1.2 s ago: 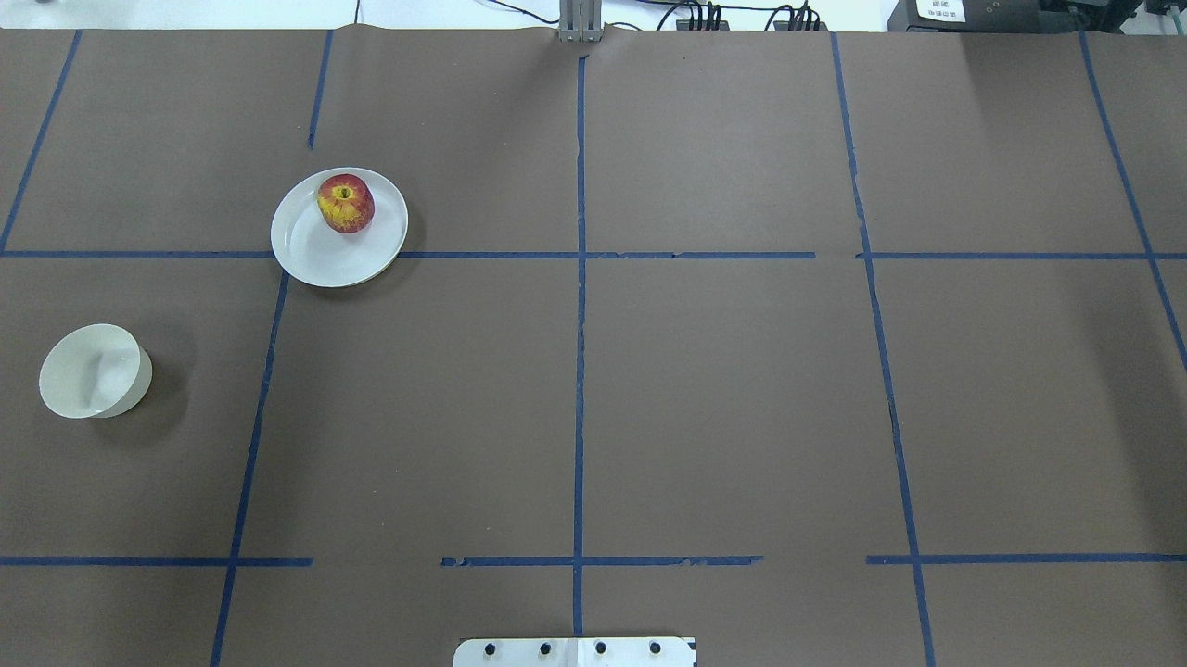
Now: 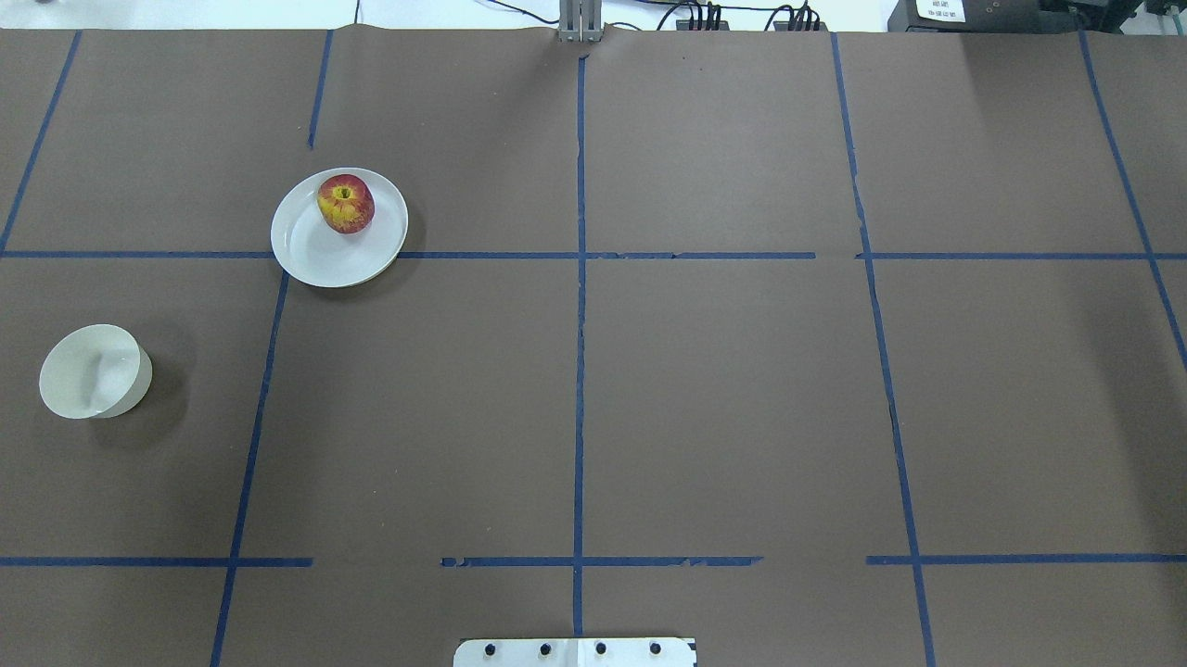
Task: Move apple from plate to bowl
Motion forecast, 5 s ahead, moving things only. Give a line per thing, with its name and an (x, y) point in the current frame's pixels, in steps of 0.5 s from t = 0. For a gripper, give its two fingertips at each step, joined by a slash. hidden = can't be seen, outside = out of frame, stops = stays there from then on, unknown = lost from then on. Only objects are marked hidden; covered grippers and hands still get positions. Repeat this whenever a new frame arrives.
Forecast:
red and yellow apple: (345, 202) (345, 202) (345, 202) (345, 202) (345, 202) (345, 202) (344, 202) (302, 191) (237, 178) (71, 247) (27, 307)
robot's left gripper: outside outside/(48, 146) (178, 158)/(253, 157) (269, 178)/(338, 171) (302, 203)/(367, 195) (309, 211)/(373, 203) (316, 217)/(374, 209) (316, 201)/(364, 194) (220, 186)/(273, 183) (41, 251)/(102, 258) outside/(46, 318)

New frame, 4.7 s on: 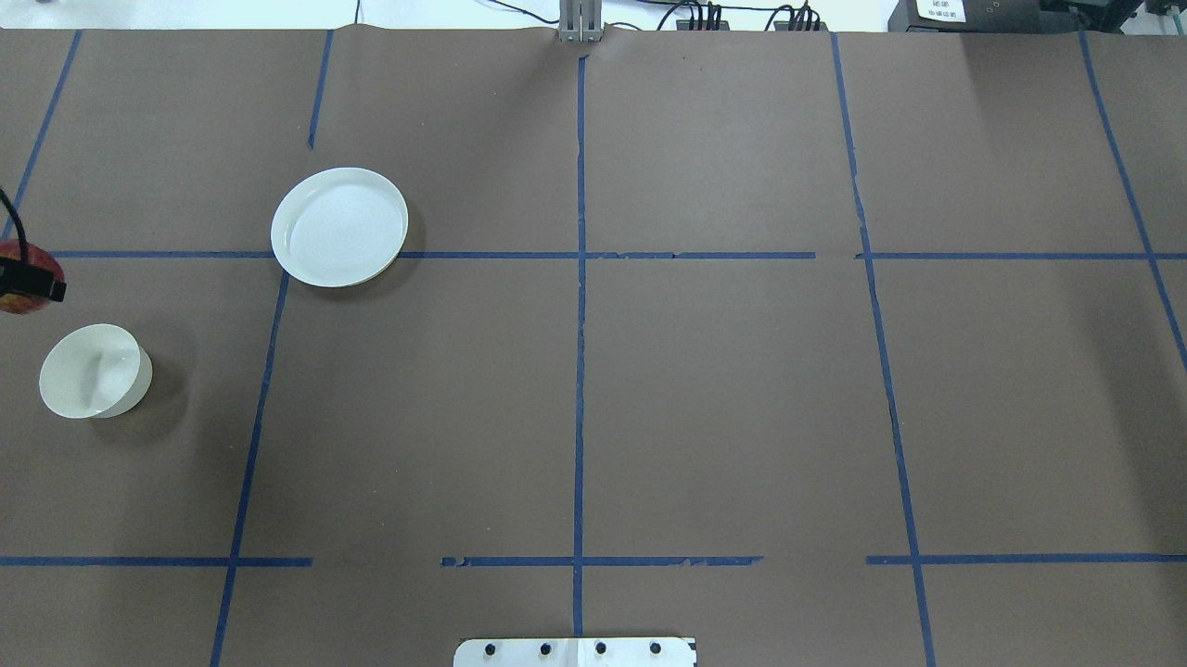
red and yellow apple: (22, 278) (29, 320) (63, 344) (100, 367) stops
robot's left gripper: (4, 281)/(64, 288) (4, 331)/(60, 329) (55, 367)/(108, 362) (63, 372)/(123, 366) (63, 366)/(129, 365) outside outside outside outside stops

